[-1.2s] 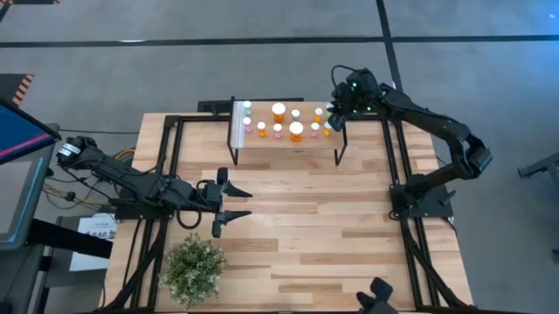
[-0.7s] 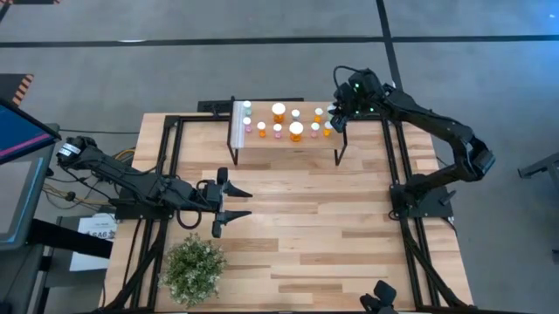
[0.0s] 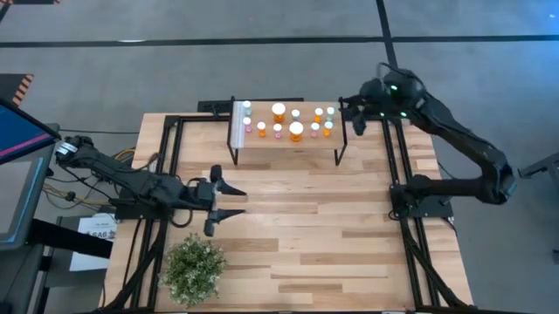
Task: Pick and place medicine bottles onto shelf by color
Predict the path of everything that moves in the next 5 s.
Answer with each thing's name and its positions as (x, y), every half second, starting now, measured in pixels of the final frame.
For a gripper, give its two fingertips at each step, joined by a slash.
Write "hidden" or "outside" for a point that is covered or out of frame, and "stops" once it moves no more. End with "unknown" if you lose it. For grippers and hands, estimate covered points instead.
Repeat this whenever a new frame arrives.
robot's left gripper: (247, 195)/(246, 210) (232, 171)/(233, 186) (216, 162)/(217, 170) (204, 170)/(204, 170) (212, 181)/(212, 181) (215, 185)/(215, 185) (217, 188)/(217, 188) stops
robot's right gripper: (338, 109)/(342, 101) (352, 135)/(353, 129) (356, 156)/(356, 150) (348, 164)/(348, 162) (344, 169)/(344, 169) (343, 173)/(343, 173) stops

